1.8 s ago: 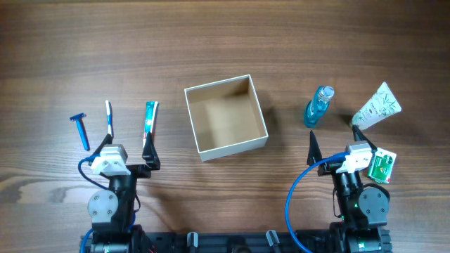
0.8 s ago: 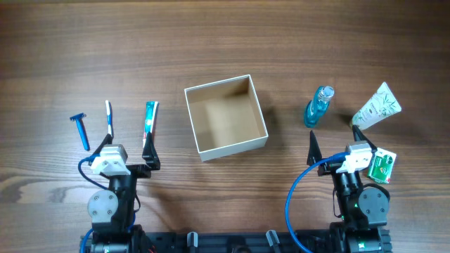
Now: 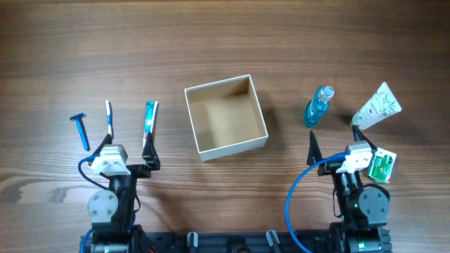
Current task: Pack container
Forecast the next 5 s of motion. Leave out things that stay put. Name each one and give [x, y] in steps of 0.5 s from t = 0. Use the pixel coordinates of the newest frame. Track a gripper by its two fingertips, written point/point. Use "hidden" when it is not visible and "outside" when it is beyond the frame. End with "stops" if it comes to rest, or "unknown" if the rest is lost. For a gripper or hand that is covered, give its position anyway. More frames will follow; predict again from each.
robot's left gripper: [111, 135]/[149, 134] [111, 135]/[149, 134] [111, 135]/[149, 134] [111, 135]/[149, 133] [111, 134]/[148, 133] [114, 134]/[150, 131] [112, 122]/[148, 113] [118, 125]/[153, 115] stops
robot's right gripper: [313, 133]/[352, 126] [313, 133]/[352, 126] [313, 133]/[352, 126] [313, 133]/[352, 126] [313, 132]/[351, 127] [315, 123]/[353, 119] [306, 100]/[342, 102] [308, 96]/[341, 108] [310, 93]/[336, 103] [314, 96]/[332, 100] [317, 97]/[328, 99]

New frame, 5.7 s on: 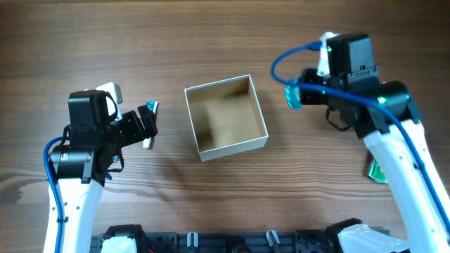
blue mouthwash bottle: [303, 91] [242, 93] [225, 99] [215, 104] [211, 105] stops
robot's right gripper: [300, 79]/[313, 79] [232, 88]/[245, 83] [215, 92]/[227, 89] [207, 95]/[218, 93] [206, 99]/[217, 96] [200, 103]/[220, 95] [203, 92]/[226, 81] [284, 97]/[308, 103] [274, 129]/[296, 133] [263, 137]/[285, 138] [271, 119]/[300, 120]

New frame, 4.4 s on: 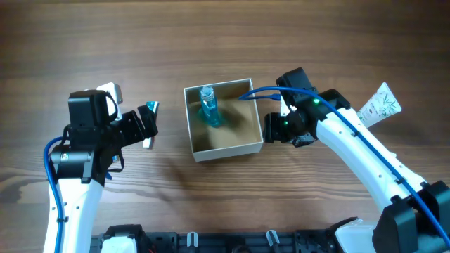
white leaf-patterned tube: [376, 108] [376, 108] [376, 108] [376, 108] [376, 108] [374, 109] [368, 108] [318, 80] [259, 88] [243, 90] [236, 89]
robot's right gripper: [264, 137]/[285, 138] [270, 126]/[295, 127] [361, 73]/[402, 90] [377, 93]/[418, 102] [367, 101]/[397, 107] [378, 103]/[382, 104] [377, 101]/[380, 102] [325, 75]/[329, 75] [253, 88]/[256, 87] [242, 82]/[245, 82] [233, 86]/[252, 82]

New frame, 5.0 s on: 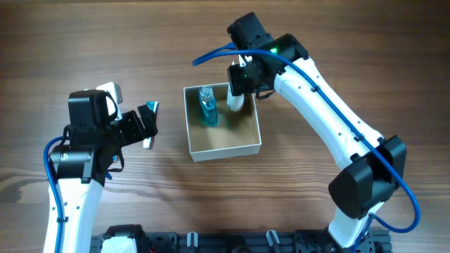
green soap pack: hidden hidden [382, 166] [382, 166] [382, 166] [380, 166] [377, 166] [376, 166] [376, 161] [351, 131] [325, 103]
robot's right gripper: [233, 86]/[252, 82] [230, 77]/[265, 68] [352, 62]/[388, 87] [383, 121]/[407, 151] [366, 150]/[392, 175] [373, 152]/[398, 177] [364, 155]/[387, 177] [368, 158]/[381, 171] [368, 158]/[380, 170] [370, 99]/[386, 107] [274, 110]/[287, 94]

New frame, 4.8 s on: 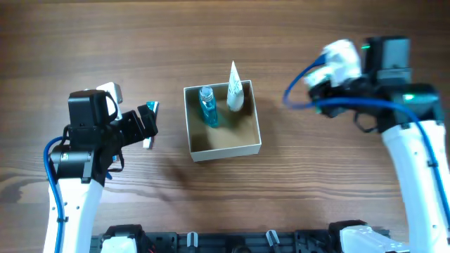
green soap pack: [325, 103] hidden hidden [226, 133] [224, 136] [223, 139] stops
robot's left gripper: [119, 125]/[153, 115] [119, 125]/[153, 115] [119, 125]/[153, 115] [119, 125]/[153, 115] [119, 125]/[153, 115] [119, 125]/[153, 115] [121, 119]/[155, 108] [134, 124]/[164, 113] [137, 131]/[167, 122] [138, 130]/[168, 126] [147, 130]/[157, 128]
robot's right gripper: [310, 93]/[327, 84] [244, 131]/[250, 110] [230, 136]/[233, 117] [223, 134]/[226, 116] [223, 135]/[227, 115] [229, 106]/[249, 87] [303, 84]/[337, 99] [295, 96]/[327, 110] [295, 97]/[327, 111] stops

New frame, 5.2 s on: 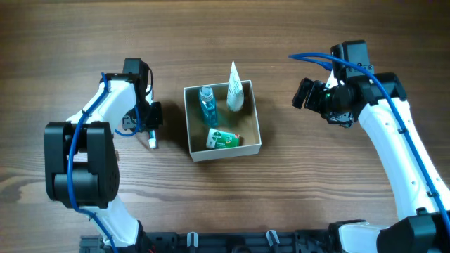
teal toothpaste tube: [151, 124] [149, 118] [146, 94] hidden hidden [225, 126] stops
robot's left gripper: [149, 129]/[155, 129] [151, 129]/[151, 129] [155, 90]/[155, 90] [226, 117]/[226, 117] [226, 120]/[231, 127] [189, 105]/[216, 127] [88, 106]/[126, 99] [99, 130]/[130, 119] [104, 137]/[134, 126] [113, 135]/[126, 131] [117, 135]/[122, 132]

